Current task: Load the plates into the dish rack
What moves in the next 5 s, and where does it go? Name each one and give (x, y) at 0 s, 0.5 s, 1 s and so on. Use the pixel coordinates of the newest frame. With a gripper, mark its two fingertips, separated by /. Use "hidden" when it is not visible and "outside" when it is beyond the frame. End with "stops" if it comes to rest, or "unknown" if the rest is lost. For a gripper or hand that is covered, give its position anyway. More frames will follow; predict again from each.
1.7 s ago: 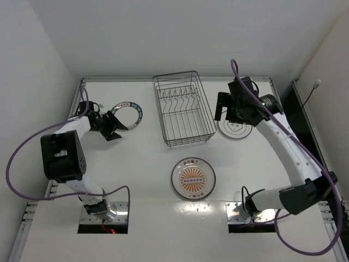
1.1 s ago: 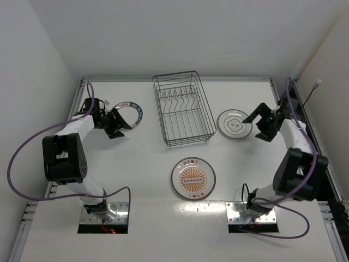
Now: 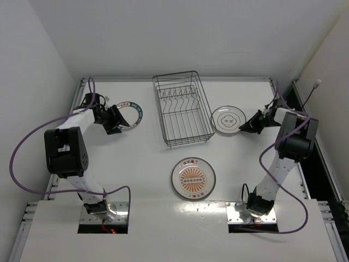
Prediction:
white plate with thin dark rim: (228, 120) (218, 105) (207, 91) (199, 89) (195, 93) stops
green-rimmed plate: (126, 116) (126, 116) (126, 116) (126, 116) (126, 116) (126, 116) (127, 114) (130, 105) (145, 90) (162, 94) (174, 94)
robot's left gripper: (123, 131)/(129, 126) (120, 134)/(127, 129) (119, 135)/(125, 130) (114, 136)/(120, 131) (115, 138)/(121, 132) (115, 130)/(120, 125) (119, 123)/(119, 123) (117, 105)/(117, 105) (132, 98)/(132, 98) (147, 101)/(147, 101) (153, 108)/(154, 102)
robot's right gripper: (240, 128)/(240, 128) (230, 80)/(230, 80) (212, 80)/(212, 80) (207, 84)/(207, 84) (195, 97)/(204, 96) (199, 85)/(214, 85) (206, 88)/(222, 87) (184, 89)/(197, 90) (170, 91)/(176, 98) (172, 93)/(176, 98) (176, 96)/(176, 96)

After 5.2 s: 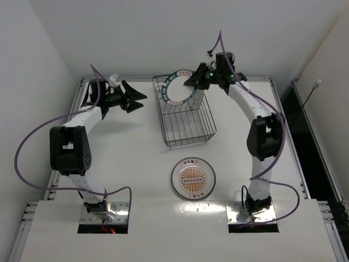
green-rimmed plate: (179, 87) (194, 81) (198, 87) (198, 87) (197, 87) (193, 91) stops
orange sunburst plate: (193, 179) (193, 179) (193, 179) (193, 179) (193, 179) (193, 179) (193, 179) (193, 179) (193, 179) (192, 177) (198, 169)
robot's left gripper: (144, 104)/(146, 97) (136, 111)/(139, 104) (133, 115)/(136, 108) (132, 119)/(135, 112) (132, 119)/(135, 112) (132, 120)/(135, 113) (132, 122)/(135, 115) (132, 124)/(135, 116) (132, 129)/(136, 121) stops
robot's right gripper: (185, 84)/(186, 84) (204, 68)/(204, 68) (204, 81)/(204, 81) (202, 81)/(202, 80) (200, 78)/(200, 78) (194, 90)/(195, 90) (190, 91)/(199, 90) (218, 99)/(235, 102) (212, 165)/(223, 172) (206, 172)/(208, 175) (213, 170)/(213, 170)

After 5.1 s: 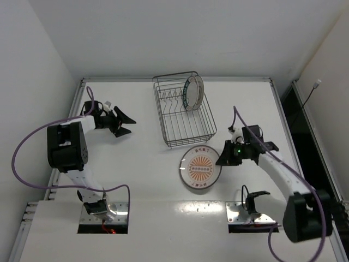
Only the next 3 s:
orange sunburst plate: (201, 167) (205, 104) (199, 82) (190, 82) (188, 87) (187, 92) (186, 93)
robot's right gripper: (216, 164)/(216, 164) (225, 101)/(225, 101) (206, 75)/(206, 75) (198, 77)/(198, 77) (196, 82)/(196, 82) (193, 92)/(193, 92) (185, 98)/(203, 97)

